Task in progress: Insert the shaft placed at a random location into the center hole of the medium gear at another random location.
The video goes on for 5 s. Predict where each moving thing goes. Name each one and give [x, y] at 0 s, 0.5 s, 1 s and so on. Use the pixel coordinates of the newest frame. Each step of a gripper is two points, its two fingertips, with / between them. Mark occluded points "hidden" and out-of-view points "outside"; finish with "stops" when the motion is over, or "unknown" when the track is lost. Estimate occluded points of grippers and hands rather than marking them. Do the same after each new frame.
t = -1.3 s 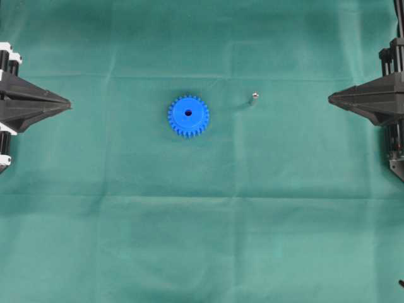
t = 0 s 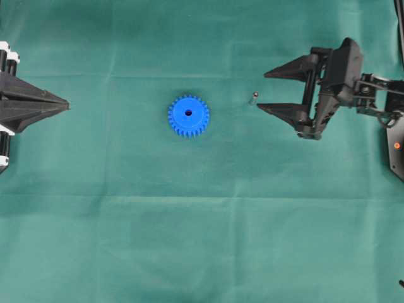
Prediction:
small metal shaft: [254, 98] [254, 98] [254, 98] [253, 98] [253, 89] [259, 82] [250, 84] [227, 90] [197, 99] [186, 101] [186, 104]
robot's right gripper: [256, 106]/[263, 72] [244, 108]/[253, 77] [246, 105]/[252, 81] [249, 97]/[250, 92] [249, 88]/[250, 83] [254, 80]/[255, 75] [254, 80]/[255, 75] [218, 92]/[219, 87] [187, 99]/[188, 93] [177, 100]/[178, 94] [178, 102]/[179, 97]

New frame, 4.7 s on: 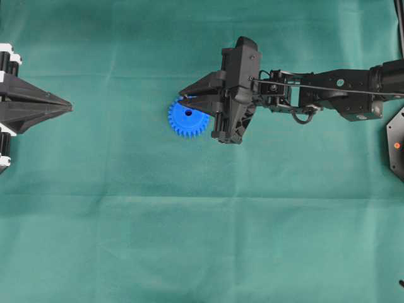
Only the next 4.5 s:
small metal shaft: [186, 101] [187, 106] [188, 110] stops
robot's right gripper: [177, 100]/[178, 94] [179, 104]/[180, 99] [181, 109]/[182, 104] [182, 111]/[183, 106] [182, 112]/[183, 107] [180, 126]/[185, 93] [181, 117]/[185, 84] [207, 113]/[211, 78] [242, 115]/[246, 79] [243, 115]/[247, 79]

